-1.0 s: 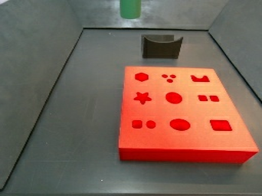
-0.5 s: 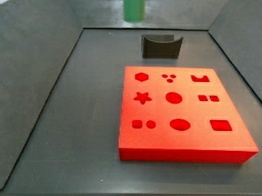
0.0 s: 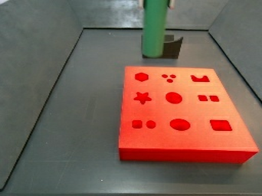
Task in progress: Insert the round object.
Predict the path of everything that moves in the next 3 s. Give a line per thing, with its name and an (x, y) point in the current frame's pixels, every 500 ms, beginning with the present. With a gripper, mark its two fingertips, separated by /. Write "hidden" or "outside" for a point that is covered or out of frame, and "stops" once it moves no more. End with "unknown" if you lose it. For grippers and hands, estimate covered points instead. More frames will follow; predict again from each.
green cylinder: (155, 21) (174, 38) (184, 47) (185, 59) (186, 72) (186, 79) (184, 82)
gripper: (143, 9)/(169, 9) (162, 35)/(189, 34) (172, 45)/(199, 42) (174, 56)/(199, 56) (177, 68)/(199, 69) (176, 76)/(197, 78) (174, 80)/(195, 83)

